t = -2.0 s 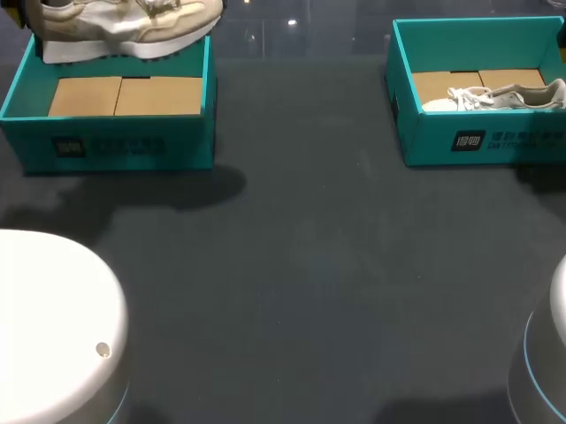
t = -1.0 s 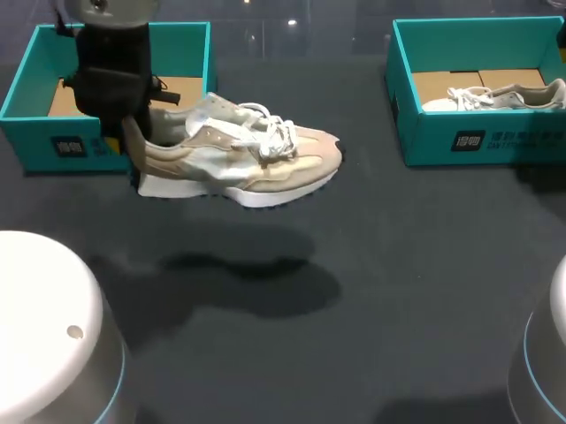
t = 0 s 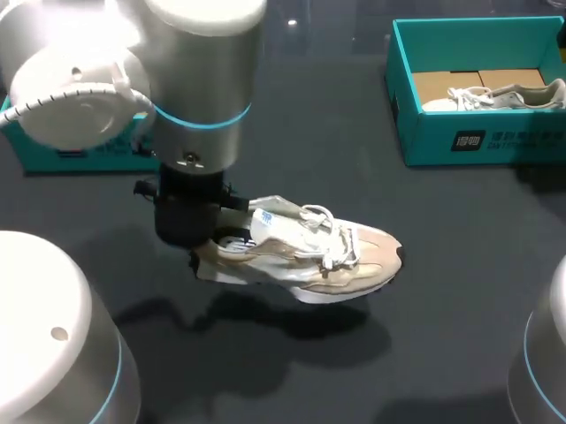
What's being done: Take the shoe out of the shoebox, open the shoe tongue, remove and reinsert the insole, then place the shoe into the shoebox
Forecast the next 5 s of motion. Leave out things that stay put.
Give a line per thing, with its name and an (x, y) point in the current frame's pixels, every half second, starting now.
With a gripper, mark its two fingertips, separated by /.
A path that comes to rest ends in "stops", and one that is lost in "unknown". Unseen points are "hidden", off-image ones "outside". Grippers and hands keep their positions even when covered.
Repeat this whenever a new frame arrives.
beige and white sneaker: (295, 254) (306, 258) (320, 264) (331, 273) (332, 281) stops
robot's left gripper: (195, 239)/(184, 238) (204, 248)/(193, 247) (231, 259)/(221, 258) (243, 259)/(234, 258) (245, 271)/(236, 269) (248, 273)/(239, 272) (248, 273)/(240, 272) (249, 275)/(240, 274) (272, 273)/(231, 271) (268, 256)/(217, 271) (238, 250)/(187, 272)

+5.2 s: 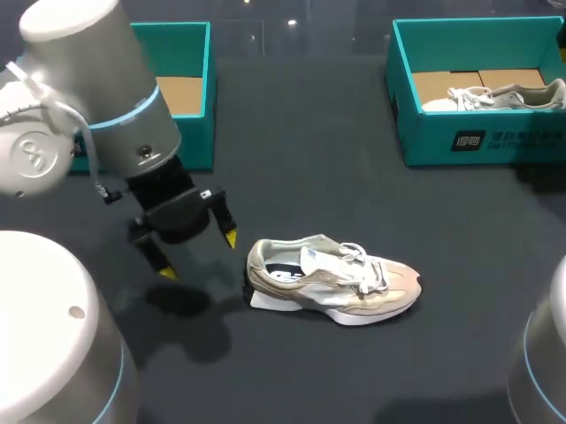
robot's left gripper: (226, 247)/(178, 275) (190, 230)/(155, 273) (178, 241)/(166, 289) (170, 245)/(165, 294) (163, 254)/(158, 298) (166, 253)/(160, 294) (191, 249)/(187, 289) (196, 250)/(192, 290) (216, 249)/(212, 289) (228, 246)/(224, 284) (241, 250)/(236, 288)

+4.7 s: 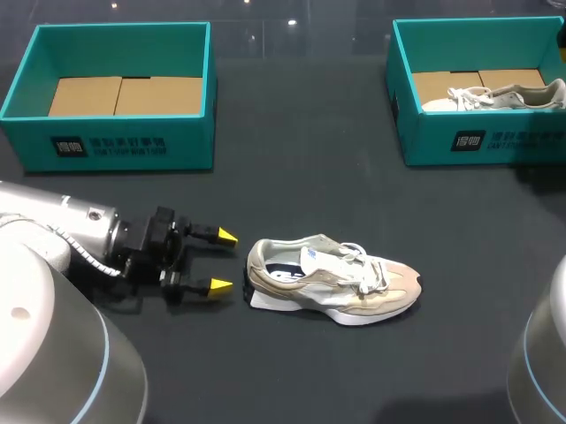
robot's left gripper: (235, 247)/(231, 285) (242, 251)/(237, 290) (250, 255)/(244, 293) (255, 255)/(248, 293) (264, 256)/(257, 294) (270, 259)/(263, 297) (279, 261)/(271, 299) (289, 263)/(282, 301) (290, 263)/(285, 299) (285, 262)/(281, 299) (285, 262)/(281, 298)

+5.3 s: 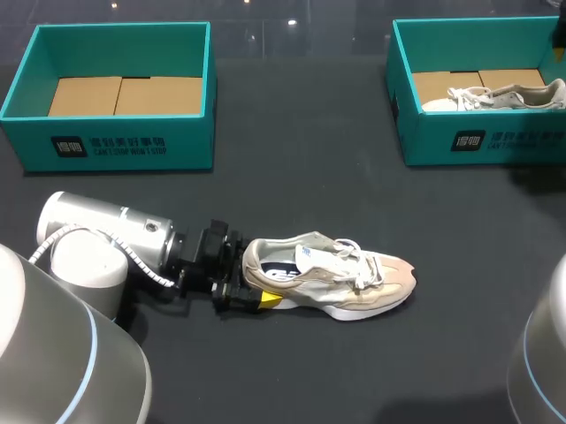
robot's right gripper: (559, 61)/outside (516, 80)/outside (472, 104)/(530, 103) (469, 106)/(527, 104) (422, 152)/(480, 153) (382, 175)/(440, 180) (374, 187)/(431, 193) (328, 215)/(384, 219) (308, 222)/(363, 224) (284, 247)/(337, 242) (278, 265)/(328, 254)

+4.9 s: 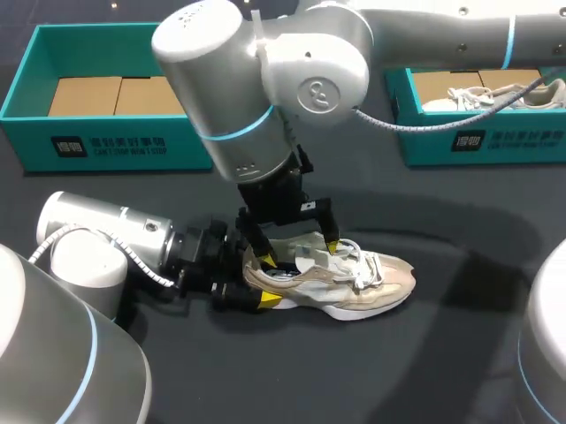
robot's right gripper: (278, 264)/(328, 254) (286, 267)/(333, 252) (293, 267)/(337, 249) (307, 263)/(351, 249) (321, 259)/(352, 250) (331, 259)/(347, 255) (340, 255)/(342, 254) (353, 252)/(355, 252) (376, 264)/(378, 264) (382, 264)/(384, 265) (388, 271)/(393, 273)

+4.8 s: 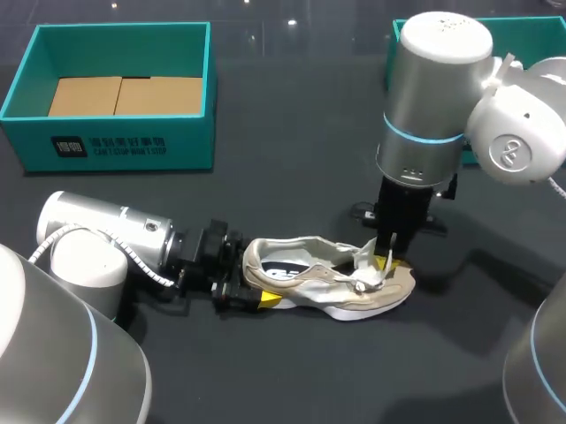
robot's right gripper: (384, 268)/(386, 268) (383, 270)/(404, 276) (380, 261)/(429, 272) (400, 244)/(448, 249) (382, 231)/(429, 225) (338, 213)/(379, 194) (315, 208)/(321, 202) (306, 211)/(306, 211) (274, 233)/(274, 233) (276, 245)/(276, 244) (277, 251)/(277, 251)

